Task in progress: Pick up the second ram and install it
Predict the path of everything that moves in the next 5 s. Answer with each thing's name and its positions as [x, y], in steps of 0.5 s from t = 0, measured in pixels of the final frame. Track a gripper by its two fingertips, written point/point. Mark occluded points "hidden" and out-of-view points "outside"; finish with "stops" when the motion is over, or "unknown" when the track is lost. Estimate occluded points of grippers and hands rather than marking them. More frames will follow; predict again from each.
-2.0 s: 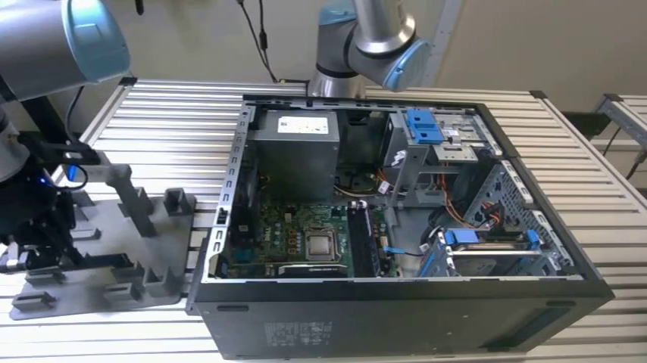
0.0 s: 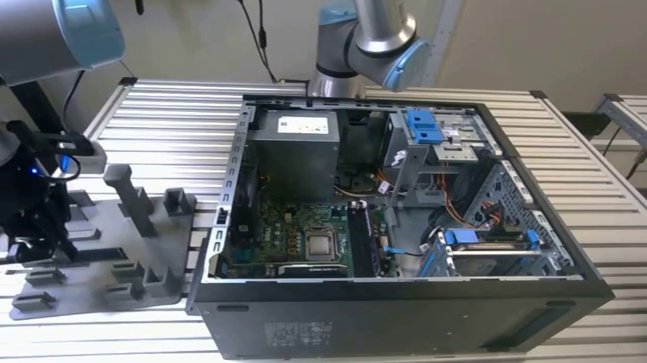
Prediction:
RAM stick: [61, 258] [59, 255] [57, 252] [55, 249] [52, 246] [50, 242] [47, 238] [45, 236] [43, 233] [40, 230] [37, 226]
gripper: [67, 261]/[66, 264] [65, 259]/[64, 262] [63, 256]/[62, 259] [61, 253]/[60, 256] [59, 249]/[58, 252] [56, 246]/[55, 248] [54, 242]/[52, 245] [52, 239]/[50, 242] [50, 237]/[49, 240] [48, 234]/[47, 237] [45, 230]/[43, 233]

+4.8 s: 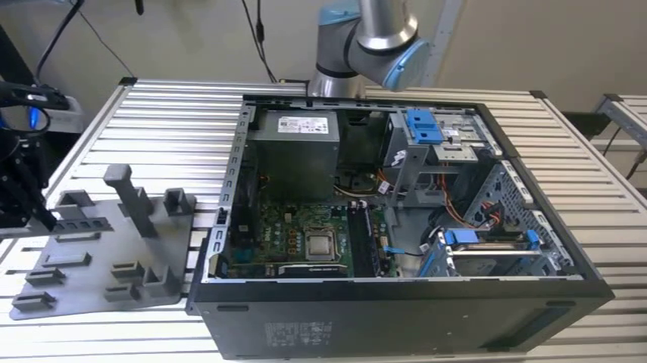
RAM stick: [38, 228] [35, 224] [32, 220] [30, 216] [27, 213] [23, 208] [19, 203] [14, 198] [10, 192] [5, 187] [2, 181]
gripper: [46, 232]/[45, 235] [42, 228]/[41, 231] [39, 223]/[37, 226] [36, 220]/[34, 223] [32, 216]/[30, 218] [29, 212]/[28, 215] [25, 206]/[23, 209] [20, 201]/[19, 203] [15, 195]/[14, 198] [11, 190]/[9, 193] [7, 185]/[5, 188]

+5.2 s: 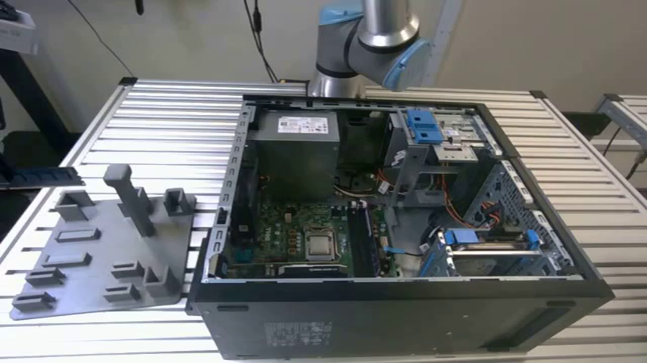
RAM stick: [1, 179] [0, 175] [0, 171] [0, 168] [0, 164] [0, 163] [0, 163] [2, 163] [12, 163] [22, 163] [23, 163]
gripper: [5, 183]/[3, 186] outside outside outside outside outside outside outside [9, 166]/[7, 169] [20, 166]/[18, 169] [24, 166]/[22, 169]

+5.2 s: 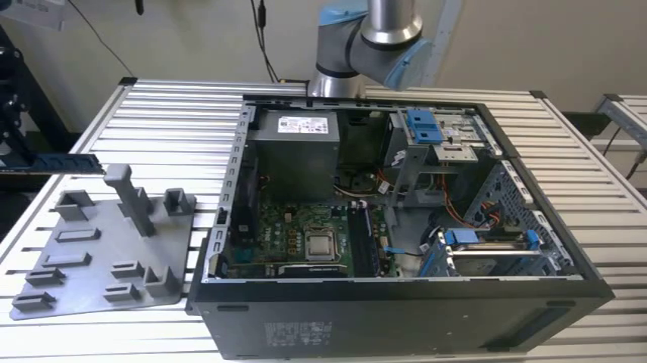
RAM stick: [24, 163] [34, 163] [43, 163] [52, 163] [60, 163] [66, 163] [70, 163] [80, 163] [92, 163] [105, 163] [120, 163]
gripper: [24, 166]/[22, 169] [26, 166]/[23, 169] [36, 166]/[34, 169] [48, 166]/[46, 169] [58, 165]/[56, 168] [63, 165]/[61, 168] [66, 165]/[64, 168] [74, 165]/[72, 168] [85, 165]/[83, 168] [98, 165]/[96, 168] [112, 165]/[110, 168]

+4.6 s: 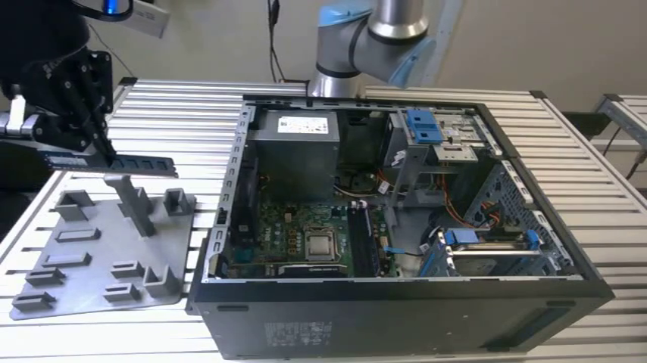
RAM stick: [108, 163] [123, 163] [137, 163] [152, 163] [166, 163] [181, 163] [195, 163] [210, 164] [225, 164] [241, 164] [255, 164]
gripper: [101, 165]/[99, 168] [115, 165]/[113, 167] [129, 164]/[128, 167] [144, 164]/[143, 167] [159, 164]/[158, 167] [174, 164]/[173, 167] [189, 164]/[188, 167] [204, 164]/[204, 166] [219, 163]/[218, 166] [234, 163]/[233, 166] [247, 163]/[247, 166]

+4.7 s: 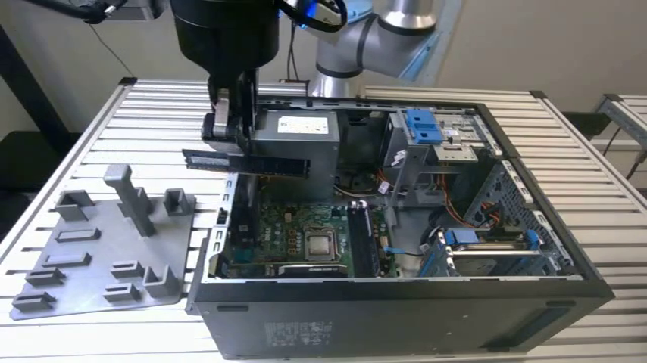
RAM stick: [247, 164] [260, 164] [274, 164] [287, 164] [301, 164] [314, 164] [328, 164] [341, 163] [349, 163] [355, 163] [359, 163]
gripper: [239, 163]/[238, 166] [253, 163]/[252, 166] [266, 163]/[266, 166] [280, 163]/[279, 165] [294, 162]/[294, 165] [308, 162]/[308, 165] [321, 162]/[321, 165] [334, 162]/[334, 165] [342, 162]/[343, 165] [349, 162]/[349, 165] [353, 162]/[354, 165]

